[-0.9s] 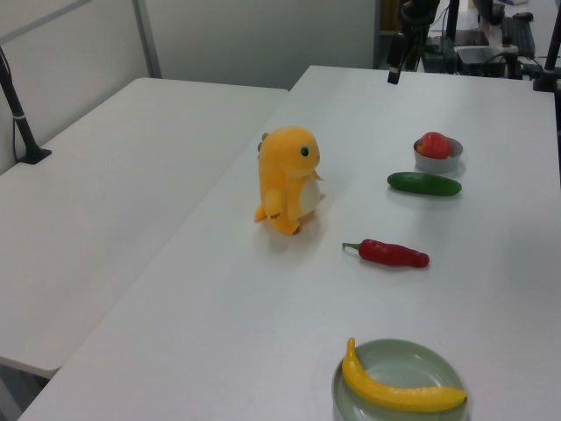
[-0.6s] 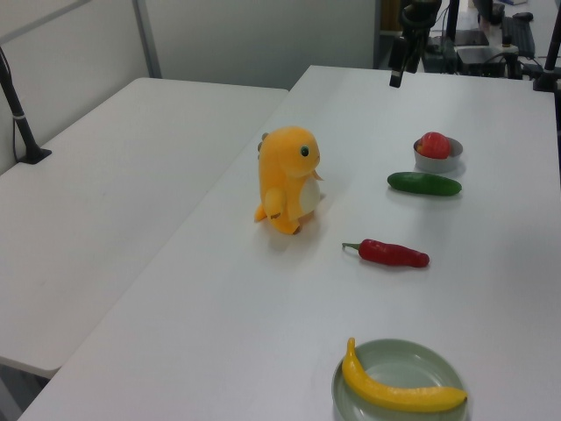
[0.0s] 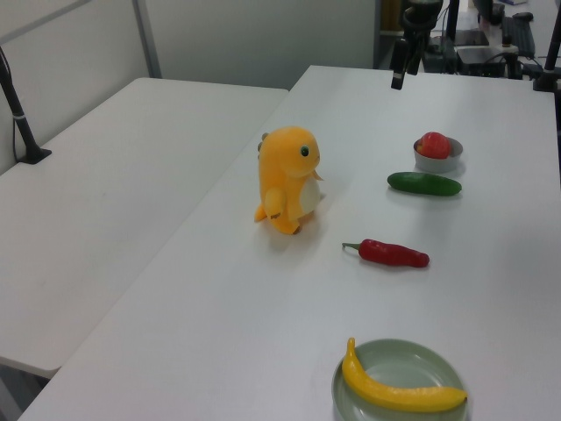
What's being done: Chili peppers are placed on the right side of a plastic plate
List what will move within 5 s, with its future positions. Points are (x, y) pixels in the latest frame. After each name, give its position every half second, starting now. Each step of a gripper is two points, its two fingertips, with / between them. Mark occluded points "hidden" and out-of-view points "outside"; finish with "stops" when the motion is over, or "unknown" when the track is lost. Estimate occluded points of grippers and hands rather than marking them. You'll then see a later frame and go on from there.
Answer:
red chili pepper: (390, 253) (390, 253) (390, 253) (390, 253) (390, 253) (392, 252) (390, 246) (407, 273) (420, 300) (424, 322) (424, 320)
gripper: (411, 75)/(397, 88) (411, 78)/(397, 92) (405, 122)/(393, 138) (404, 173)/(392, 194) (395, 221)/(382, 244) (386, 248)/(380, 260) (381, 241)/(375, 252) (399, 272)/(394, 285) (412, 295)/(406, 309) (416, 293)/(406, 320) (411, 278)/(398, 311)

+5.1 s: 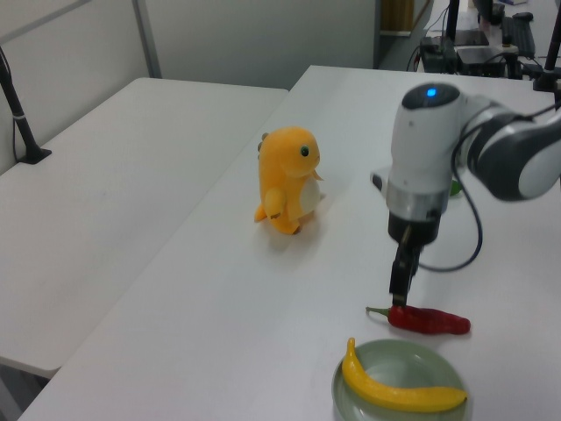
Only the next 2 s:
gripper: (410, 269)/(398, 302) (418, 163)/(408, 192) (427, 93)/(408, 115) (433, 70)/(414, 84) (429, 76)/(412, 90)

